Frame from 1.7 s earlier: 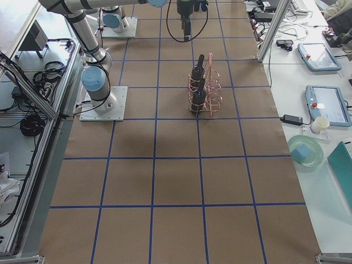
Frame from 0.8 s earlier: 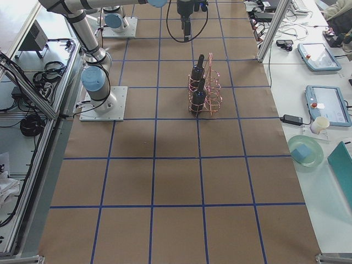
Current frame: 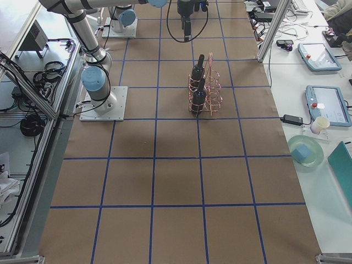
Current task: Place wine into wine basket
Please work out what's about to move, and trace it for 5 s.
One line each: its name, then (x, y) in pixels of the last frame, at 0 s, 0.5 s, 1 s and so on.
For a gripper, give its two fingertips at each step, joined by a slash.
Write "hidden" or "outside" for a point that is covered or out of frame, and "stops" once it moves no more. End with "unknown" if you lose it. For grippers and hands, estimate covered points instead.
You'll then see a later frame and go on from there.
dark wine bottle: hidden hidden hidden hidden hidden hidden (174, 16) (167, 25) (164, 28) (162, 32) (161, 34)
robot's left gripper: outside outside outside outside outside outside outside/(179, 2) (166, 14)/(167, 16) (165, 16)/(165, 19) (166, 16)/(166, 19) (167, 13)/(168, 18)

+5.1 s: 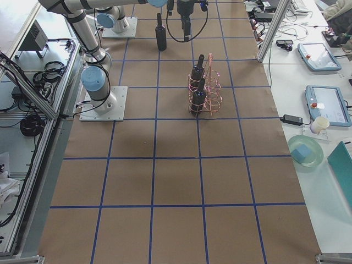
robot's left gripper: (168, 10)/(170, 15) outside outside outside outside outside stops
robot's right gripper: (184, 31)/(186, 42) (181, 24)/(182, 35) (176, 11)/(175, 21) (171, 8)/(168, 16) (166, 8)/(164, 17) (163, 14)/(160, 22) (163, 17)/(161, 25) (162, 17)/(160, 25) (161, 19)/(160, 25) (161, 21)/(161, 23) (163, 17)/(163, 20)

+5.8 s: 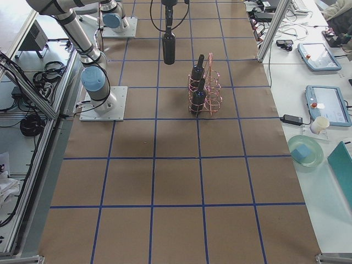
dark wine bottle: (169, 45) (182, 56) (192, 65) (197, 70) (199, 74) (199, 76) (199, 78) (198, 82) (198, 85) stops
robot's right gripper: (169, 29)/(169, 33) (179, 44)/(179, 48) (194, 50)/(194, 54) (199, 57)/(199, 62) (200, 58)/(200, 62) (200, 60)/(201, 65) (200, 67)/(200, 72) (201, 73)/(200, 77) (199, 74)/(199, 79) (202, 56)/(200, 67) (192, 31)/(191, 43)

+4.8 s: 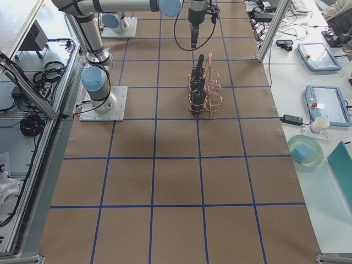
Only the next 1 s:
robot's right gripper: (194, 37)/(193, 49) (192, 26)/(191, 38) (190, 27)/(190, 38)

